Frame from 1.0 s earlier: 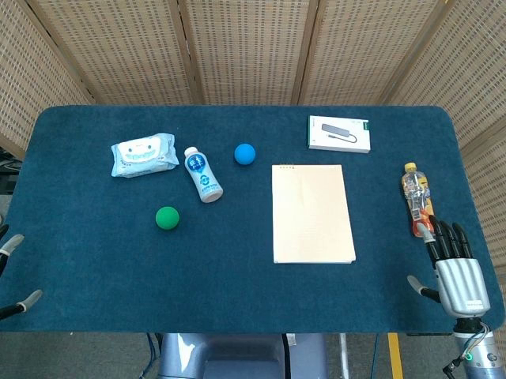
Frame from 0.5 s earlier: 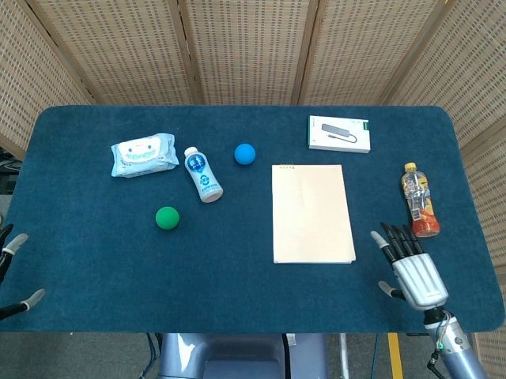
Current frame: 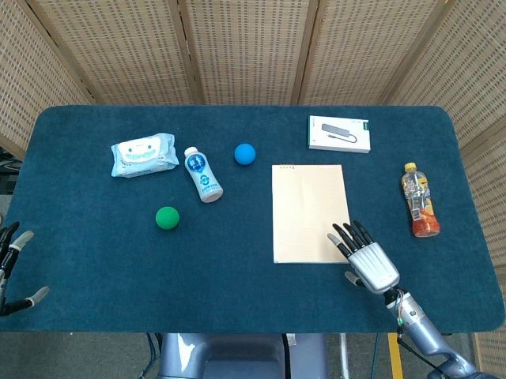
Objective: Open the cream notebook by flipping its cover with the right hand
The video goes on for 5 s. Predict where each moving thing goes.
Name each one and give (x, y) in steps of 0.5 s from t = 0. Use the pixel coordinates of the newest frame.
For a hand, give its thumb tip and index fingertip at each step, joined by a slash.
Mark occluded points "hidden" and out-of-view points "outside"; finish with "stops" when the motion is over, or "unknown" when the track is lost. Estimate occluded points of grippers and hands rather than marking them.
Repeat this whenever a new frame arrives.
cream notebook: (311, 213) (311, 213) (311, 213) (307, 210) (300, 200) (298, 198) (297, 197) (296, 198) (297, 209) (299, 236) (301, 271)
right robot hand: (345, 273)/(328, 235) (343, 267)/(324, 235) (344, 263)/(325, 232) (339, 258)/(321, 228) (328, 247)/(311, 217) (324, 237)/(307, 208) (314, 230)/(301, 214) (314, 232)/(304, 218) (318, 241)/(309, 227) (324, 266)/(314, 254) (330, 295)/(318, 288)

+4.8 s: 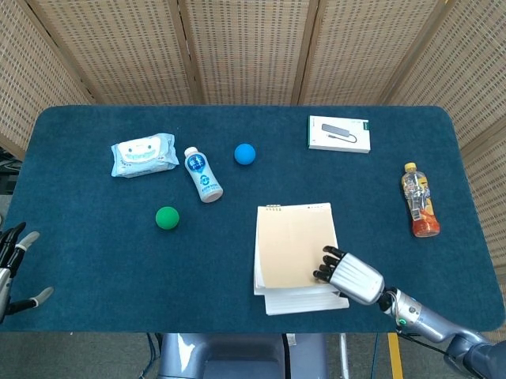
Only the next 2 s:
cream notebook: (299, 259) (304, 289) (298, 276) (290, 235) (288, 235)
left robot hand: (53, 288)/(39, 233) (55, 290)/(42, 234) (55, 287)/(42, 232) (52, 273)/(37, 219) (55, 267)/(41, 214)
right robot hand: (327, 287)/(315, 276) (333, 307)/(323, 305) (320, 227)/(315, 212) (317, 164)/(315, 148) (315, 182)/(307, 135)

